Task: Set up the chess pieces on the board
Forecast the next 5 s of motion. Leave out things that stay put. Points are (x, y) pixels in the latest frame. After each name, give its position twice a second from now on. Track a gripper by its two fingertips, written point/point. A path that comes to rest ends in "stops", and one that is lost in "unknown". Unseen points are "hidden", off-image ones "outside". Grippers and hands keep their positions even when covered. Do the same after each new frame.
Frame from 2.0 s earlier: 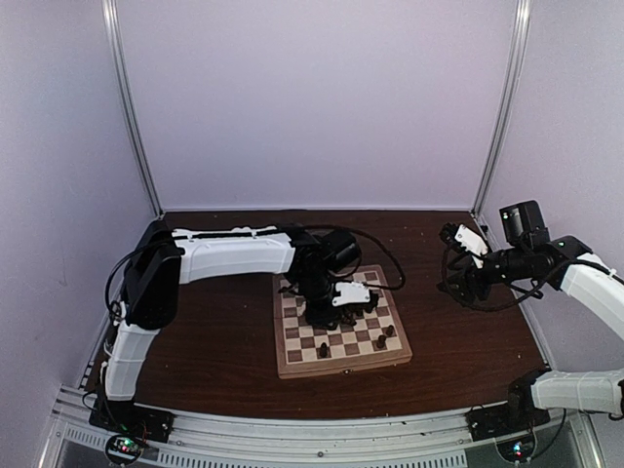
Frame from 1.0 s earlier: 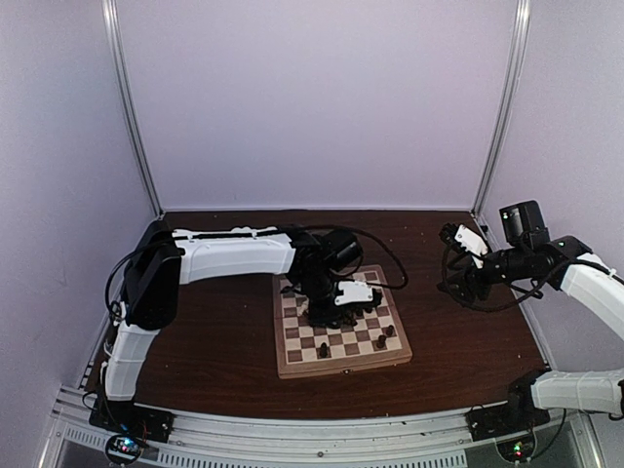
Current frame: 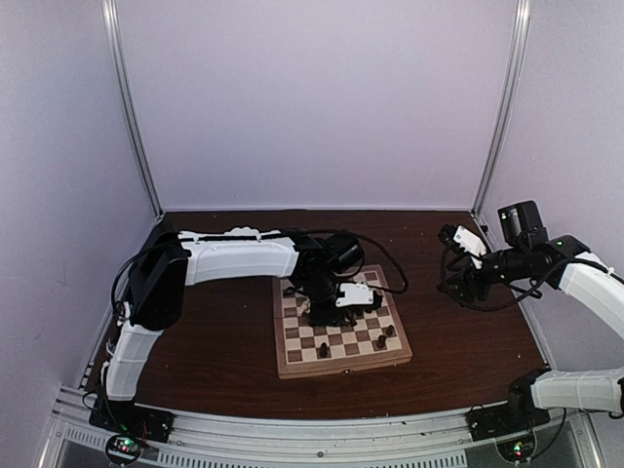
tall dark chess piece: hidden hidden hidden (348, 278) (351, 276) (352, 275) (353, 276) (353, 277) (352, 280) (354, 293) (340, 332)
robot's left gripper: (337, 313)/(337, 326) (337, 318)/(337, 323) (345, 296)/(345, 301) (343, 281)/(345, 284) (355, 267)/(357, 270) (359, 270)/(360, 274) (358, 268)/(360, 272) (358, 270)/(359, 273) (356, 266)/(360, 273) (323, 243)/(332, 258) (246, 206)/(265, 220)
robot's right gripper: (438, 287)/(448, 268) (438, 287)/(448, 268) (437, 288)/(447, 269) (395, 280)/(398, 266) (363, 259)/(366, 252) (362, 257)/(364, 252) (363, 264)/(362, 258) (360, 263)/(361, 259) (361, 263)/(361, 262) (356, 280)/(357, 279) (337, 327)/(337, 326)

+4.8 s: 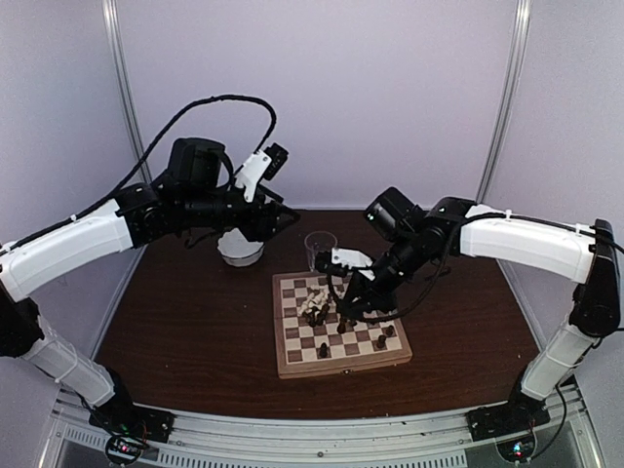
tall dark chess piece: (342, 325) (336, 341) stops
tall dark chess piece: (351, 317) hidden hidden hidden hidden hidden (351, 317) hidden hidden (351, 298) (353, 291)
robot's left gripper: (281, 201)/(297, 216) (242, 211)/(262, 224) (240, 206)/(260, 219) (241, 206)/(260, 220) (241, 206)/(261, 220) (241, 206)/(261, 220) (242, 207)/(262, 221) (242, 207)/(262, 221) (242, 207)/(262, 220) (246, 213)/(265, 226) (286, 242)/(302, 248)
robot's right gripper: (343, 311)/(343, 310) (334, 333)/(334, 332) (333, 337)/(333, 336) (333, 341)/(333, 339) (334, 343)/(333, 338) (339, 341)/(337, 330) (363, 333)/(366, 320) (355, 331)/(360, 317) (354, 323)/(358, 315) (365, 308)/(367, 305) (372, 295)/(374, 291)

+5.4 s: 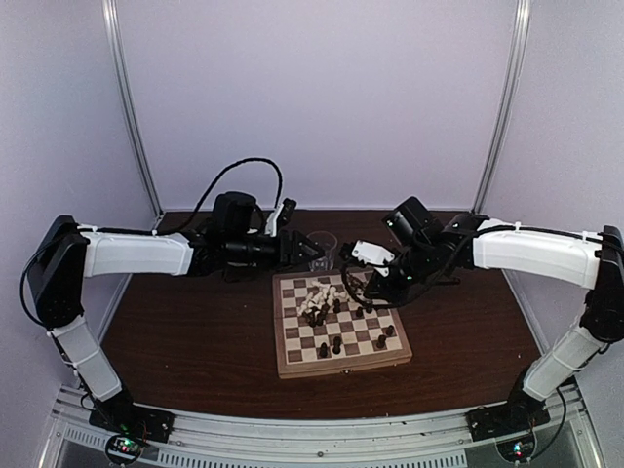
tall dark chess piece: (356, 284) (348, 281) (346, 281) (342, 280) (333, 279) (327, 276) (335, 264) (341, 254) (342, 256) (339, 261) (334, 267)
robot's left gripper: (311, 258)/(324, 253) (320, 271)/(331, 263) (333, 270)/(339, 265) (337, 269)/(340, 267) (327, 262)/(330, 261) (323, 267)/(325, 266) (329, 256)/(331, 253) (337, 247)/(338, 244) (338, 247)/(339, 243) (337, 255)/(338, 252) (329, 263)/(330, 260)
robot's right gripper: (366, 294)/(368, 291) (357, 291)/(359, 288) (358, 293)/(359, 289) (357, 294)/(358, 290) (358, 306)/(359, 303) (358, 307)/(364, 295) (350, 292)/(356, 275) (341, 283)/(347, 266) (343, 265)/(345, 260) (344, 273)/(346, 268) (337, 283)/(339, 277)

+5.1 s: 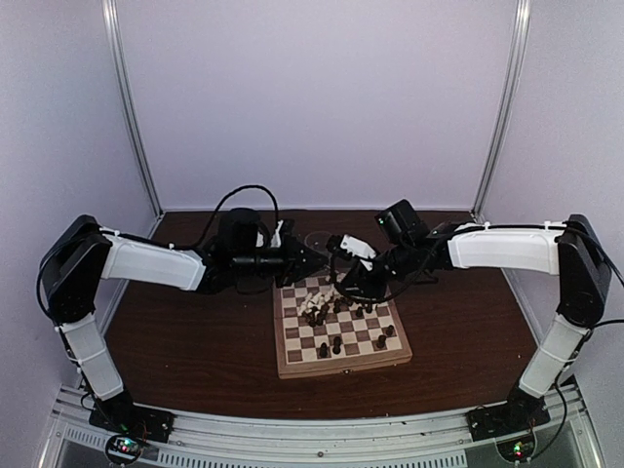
tall dark chess piece: (332, 268) (328, 252) (334, 245) (345, 227) (353, 230) (357, 233) (359, 230) (361, 245) (350, 299) (350, 336) (354, 345)
small dark chess piece: (336, 306) (333, 339) (332, 340) (331, 340) (331, 340) (331, 340) (331, 340) (331, 340) (331, 340) (331, 340) hidden
robot's left gripper: (324, 262)/(326, 259) (318, 251)/(319, 248) (326, 242)/(327, 240) (340, 219)/(338, 216) (349, 222)/(347, 220) (353, 226)/(351, 224) (354, 221)/(352, 218) (354, 225)/(355, 224) (356, 283)/(358, 286) (358, 328)/(360, 332) (356, 339)/(358, 342)
robot's right gripper: (341, 291)/(343, 286) (354, 308)/(357, 302) (365, 277)/(370, 263) (369, 279)/(365, 266) (357, 260)/(354, 248) (358, 254)/(355, 246) (358, 260)/(358, 259) (383, 268)/(383, 267) (410, 257)/(411, 256) (417, 252)/(418, 251) (418, 252)/(419, 251)

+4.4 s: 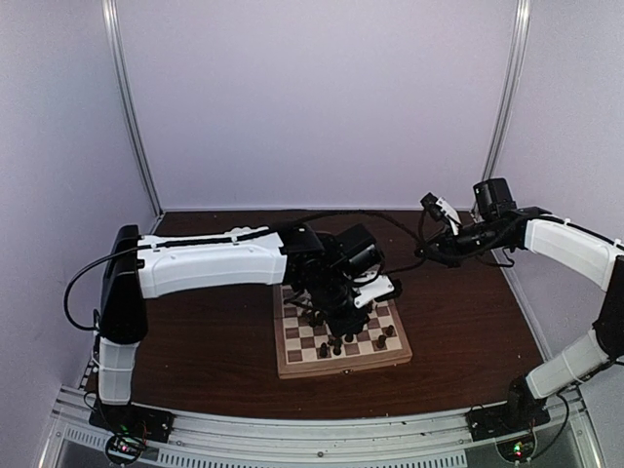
robot's left gripper: (356, 326)/(358, 330) (355, 339)/(357, 342) (357, 338)/(360, 342) (357, 335)/(360, 339) (357, 336)/(359, 339) (357, 336)/(359, 340) (356, 337)/(359, 341) (357, 334)/(363, 342) (359, 335)/(364, 342) (359, 336)/(363, 343) (355, 338)/(362, 348)

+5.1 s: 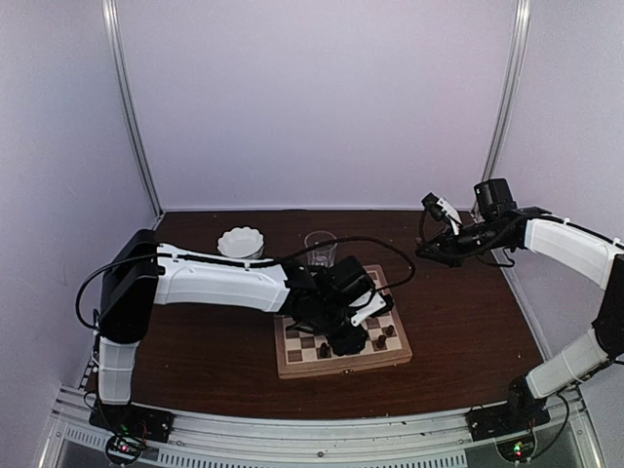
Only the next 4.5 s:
robot's left gripper: (354, 338)/(362, 349) (355, 333)/(365, 347) (341, 265)/(354, 271) (361, 268)/(374, 267) (367, 273)/(380, 270) (372, 275)/(384, 272) (380, 276)/(384, 275) (375, 279)/(378, 278) (374, 253)/(377, 252) (379, 229)/(381, 228)
robot's right gripper: (417, 252)/(418, 251) (417, 252)/(418, 251) (409, 257)/(409, 255) (393, 274)/(393, 271) (387, 282)/(387, 279) (385, 286)/(385, 283) (385, 285)/(385, 283) (388, 286)/(389, 272) (423, 245)/(427, 233) (404, 240)/(402, 239)

